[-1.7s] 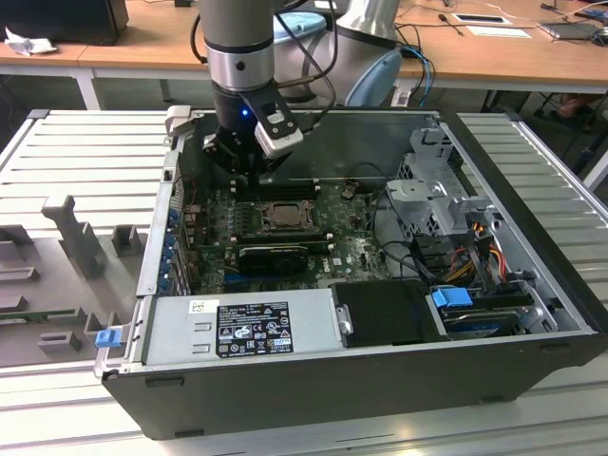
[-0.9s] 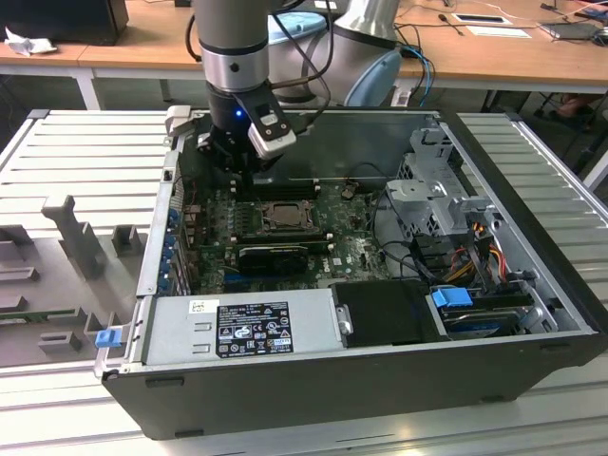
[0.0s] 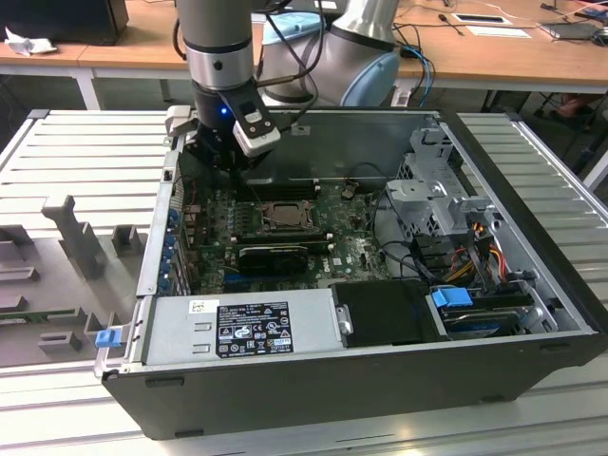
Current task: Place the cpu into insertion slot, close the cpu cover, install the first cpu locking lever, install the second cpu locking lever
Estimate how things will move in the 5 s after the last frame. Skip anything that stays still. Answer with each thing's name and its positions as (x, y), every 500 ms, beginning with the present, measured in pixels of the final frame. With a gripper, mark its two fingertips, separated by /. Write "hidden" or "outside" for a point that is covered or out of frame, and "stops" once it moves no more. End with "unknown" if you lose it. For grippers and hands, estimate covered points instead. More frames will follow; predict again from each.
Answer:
first metal CPU locking lever: (255, 194) (255, 194) (256, 193) (257, 193) (258, 193) (259, 192) (260, 192) (263, 192) (272, 193) (281, 194) (281, 194)
gripper: (237, 188)/(237, 188) (237, 184)/(237, 184) (239, 182)/(238, 182) (245, 182)/(244, 182) (247, 182)/(246, 182) (249, 182)/(249, 182) (253, 182)/(253, 182) (257, 182)/(257, 182) (259, 182)/(259, 182) stops

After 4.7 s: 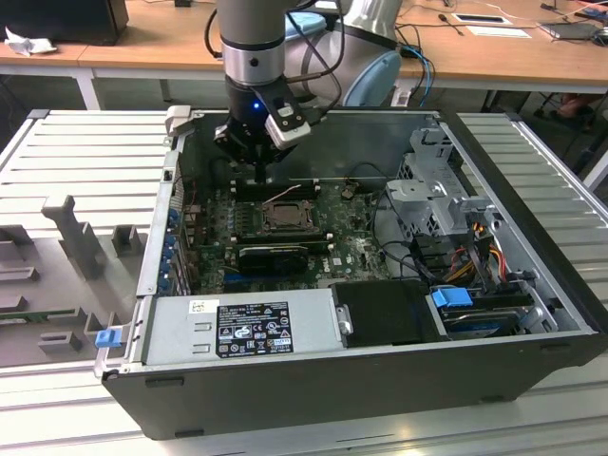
gripper: (262, 182)/(261, 182) (265, 182)/(264, 182) (267, 182)/(267, 182) (269, 186)/(268, 186) (271, 187)/(270, 187) (276, 188)/(276, 188) (282, 188)/(282, 188) (287, 189)/(286, 189) (287, 190)/(287, 190) (290, 192)/(290, 192) (294, 193)/(293, 193)

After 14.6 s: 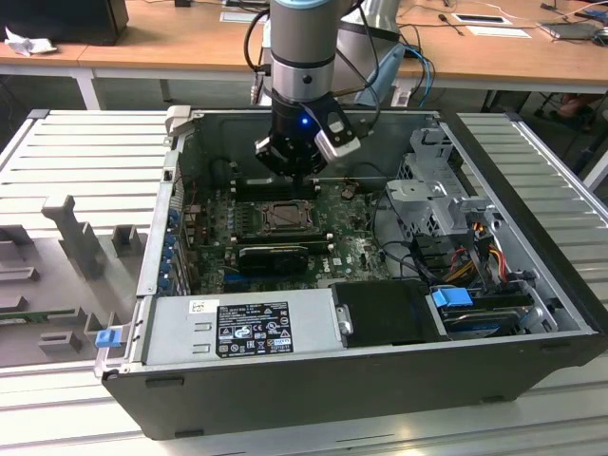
gripper: (297, 192)/(297, 192) (297, 194)/(297, 194) (297, 196)/(297, 196) (298, 192)/(297, 192) (298, 193)/(298, 193) (299, 196)/(298, 196) (299, 202)/(298, 202) (299, 207)/(299, 207) (300, 211)/(299, 211) (299, 215)/(299, 215) (295, 218)/(295, 218)

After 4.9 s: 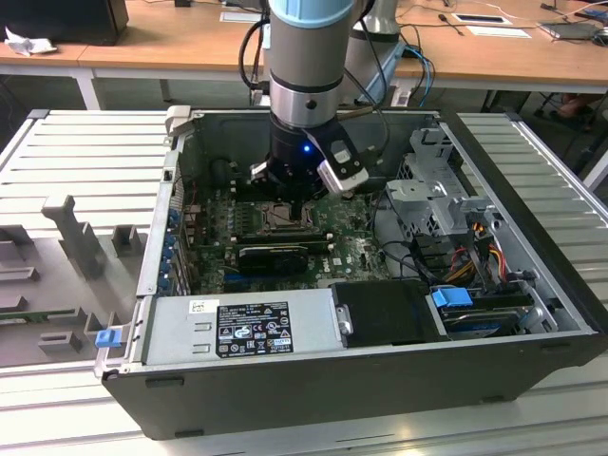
gripper: (297, 218)/(296, 218) (289, 219)/(289, 219) (288, 219)/(288, 219) (286, 219)/(286, 219) (280, 219)/(280, 219) (278, 221)/(278, 221) (278, 221)/(278, 221) (278, 222)/(278, 222) (278, 223)/(278, 223) (275, 225)/(275, 225) (272, 229)/(272, 229)

